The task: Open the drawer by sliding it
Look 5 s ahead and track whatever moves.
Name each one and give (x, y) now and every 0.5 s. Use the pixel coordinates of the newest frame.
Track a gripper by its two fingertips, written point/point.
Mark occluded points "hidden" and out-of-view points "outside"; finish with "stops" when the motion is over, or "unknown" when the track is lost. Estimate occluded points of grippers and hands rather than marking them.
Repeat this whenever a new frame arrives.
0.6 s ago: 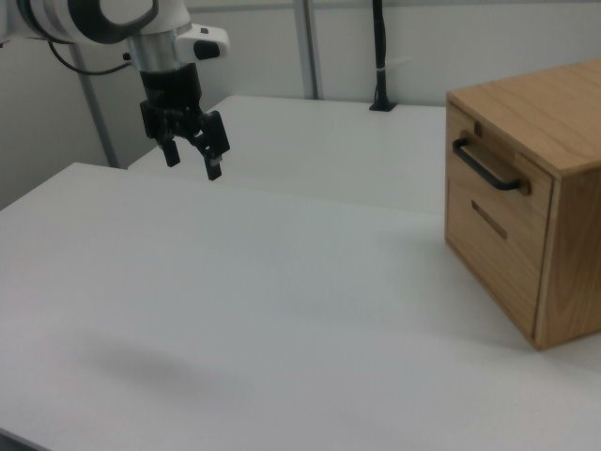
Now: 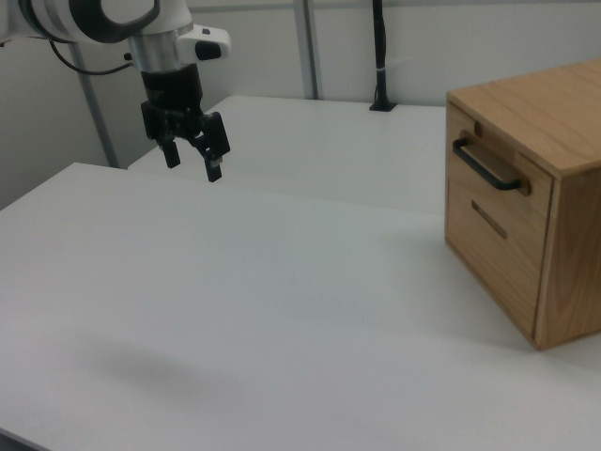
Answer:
wooden drawer with black handle: (547, 169) (547, 169) (547, 169) (547, 169) (547, 169) (547, 169) (547, 169) (547, 169) (545, 170) (542, 170) (525, 177)
gripper: (216, 180)/(178, 168) (214, 182)/(176, 169) (212, 184)/(174, 172) (219, 185)/(176, 177) (294, 151)/(243, 161) (407, 132)/(362, 158) (461, 149)/(427, 179) (485, 153)/(458, 187) (494, 155)/(483, 173) (490, 165)/(486, 172) (465, 175)/(460, 182)

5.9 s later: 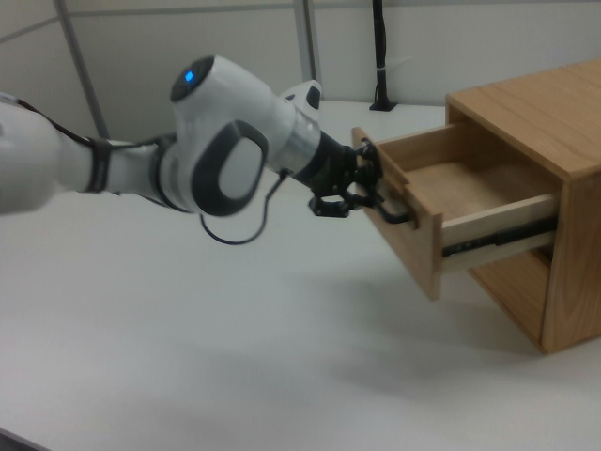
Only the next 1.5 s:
wooden drawer with black handle: (460, 201) (445, 207) (436, 210) (436, 210)
gripper: (383, 198)/(376, 205) (329, 170)/(316, 184) (282, 168)/(229, 186) (182, 180)/(142, 171)

